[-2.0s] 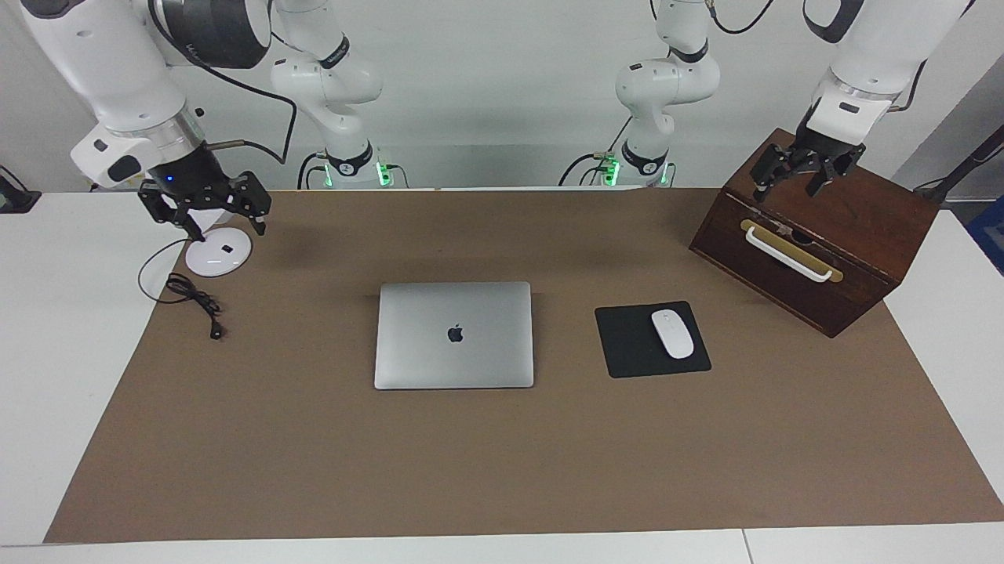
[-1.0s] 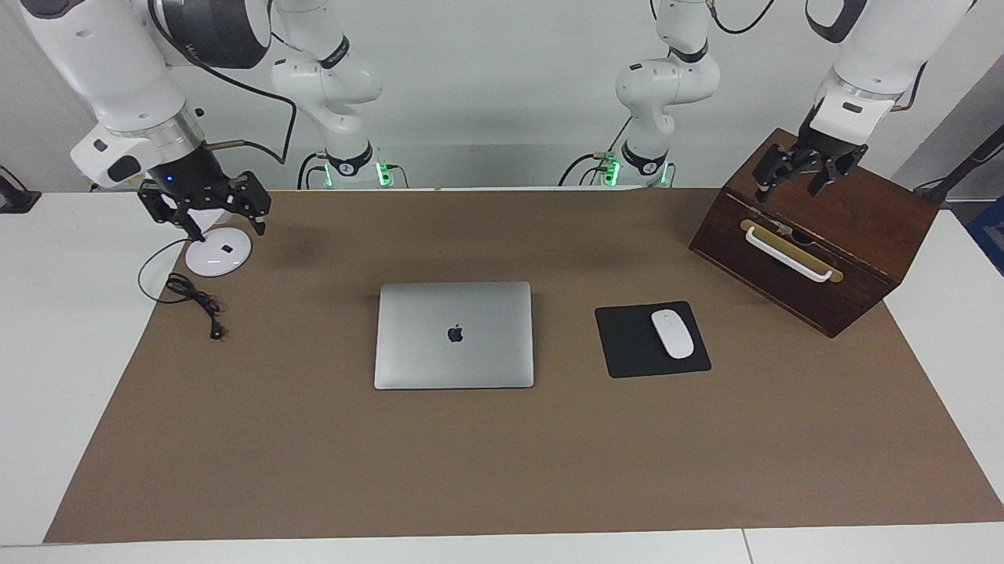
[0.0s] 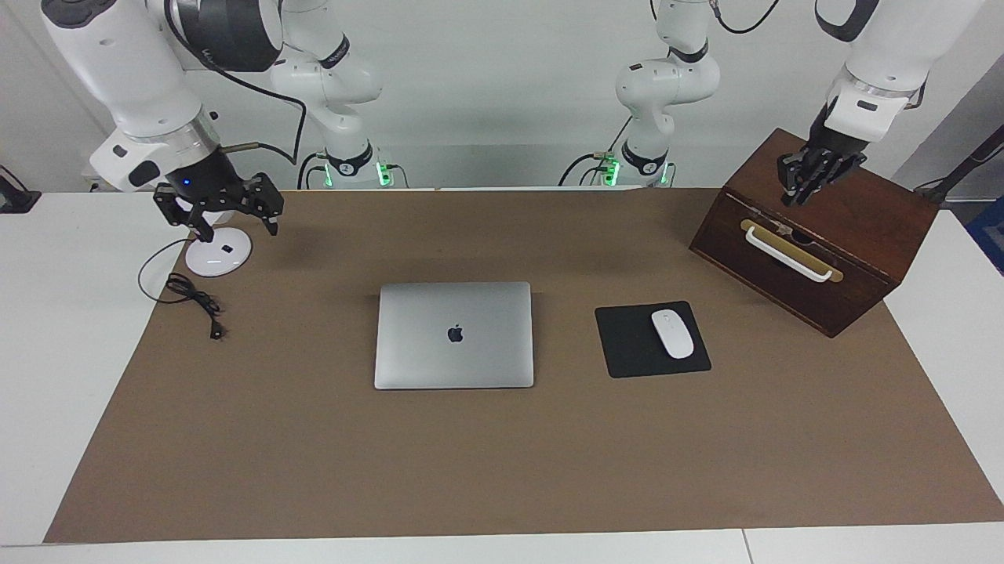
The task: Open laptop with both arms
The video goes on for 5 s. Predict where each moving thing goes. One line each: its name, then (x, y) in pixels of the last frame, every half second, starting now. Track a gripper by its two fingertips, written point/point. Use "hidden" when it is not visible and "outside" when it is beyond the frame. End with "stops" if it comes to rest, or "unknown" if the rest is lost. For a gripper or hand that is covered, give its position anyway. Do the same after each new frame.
robot's left gripper: (787, 200)/(801, 198) (807, 210)/(807, 210) (772, 232)/(772, 232) (689, 247)/(690, 247) (635, 258)/(636, 258) (587, 266)/(588, 266) (555, 273)/(555, 273) (539, 277)/(539, 277) (528, 292)/(528, 292) (521, 299)/(522, 300) (519, 302)/(520, 302)
robot's right gripper: (212, 237)/(271, 232) (248, 249)/(307, 237) (301, 270)/(354, 252) (344, 278)/(390, 258) (370, 280)/(409, 258) (382, 289)/(414, 267) (387, 287)/(417, 265) (391, 283)/(419, 262) (398, 282)/(427, 262) (398, 287)/(426, 267) (403, 292)/(429, 271)

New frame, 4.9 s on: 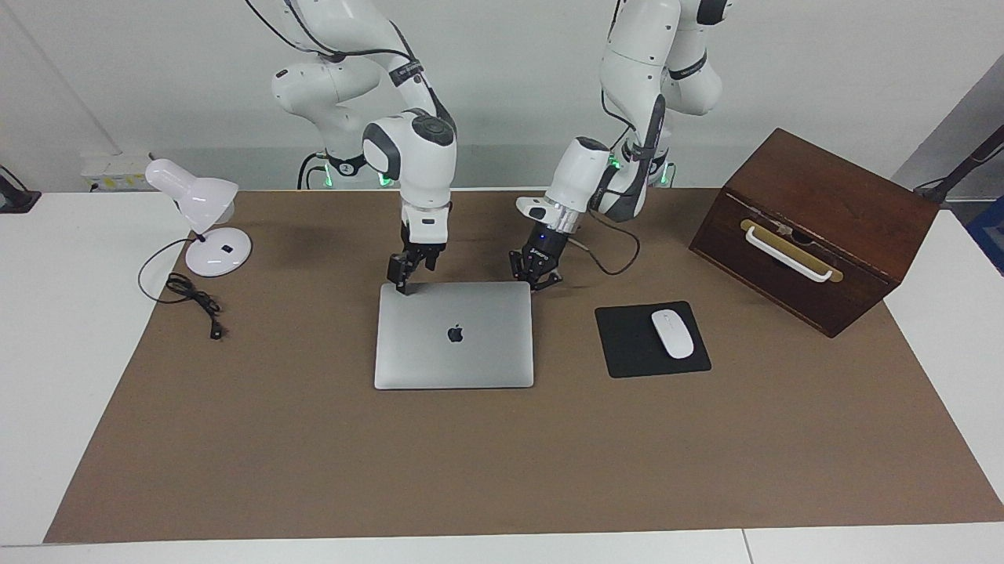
robot's right gripper: (402, 292)/(429, 271) (406, 296)/(432, 275) (407, 302)/(434, 281) (405, 314)/(430, 291) (405, 318)/(432, 295) (387, 330)/(418, 307) (374, 342)/(410, 318) (351, 360)/(393, 333) (326, 374)/(375, 347) (330, 342)/(380, 316) (303, 274)/(359, 254)

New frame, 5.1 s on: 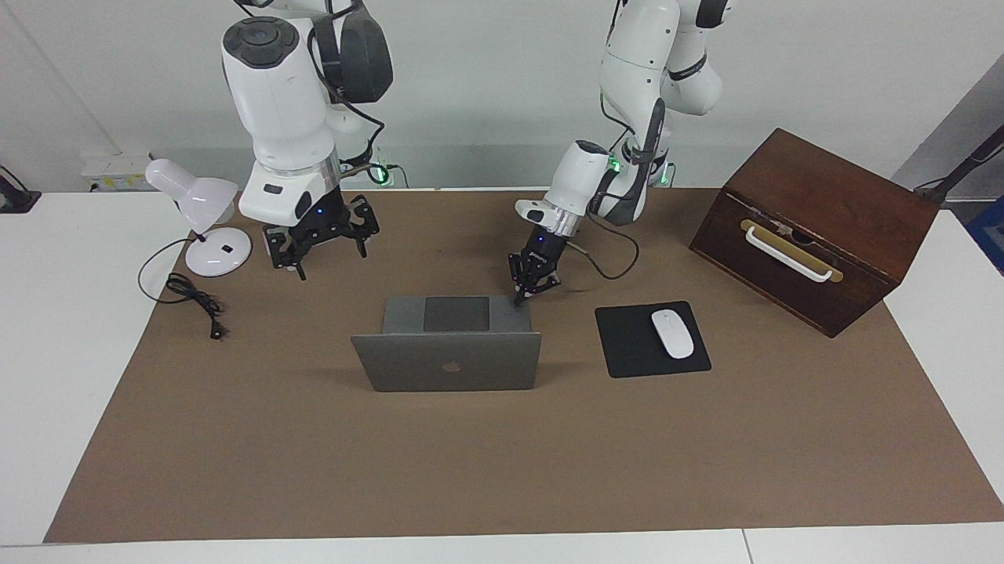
robot's left gripper: (521, 308)/(521, 308) (526, 314)/(526, 314) (542, 293)/(542, 293) (573, 268)/(574, 268) (634, 236)/(635, 236) (695, 216)/(727, 220) (724, 210)/(774, 212) (757, 210)/(806, 208) (763, 203)/(814, 202) (774, 207)/(826, 205) (767, 217)/(818, 216)
robot's right gripper: (297, 265)/(353, 247) (262, 258)/(318, 246) (249, 255)/(305, 244) (236, 253)/(292, 244) (229, 226)/(286, 217) (235, 229)/(291, 223) stops

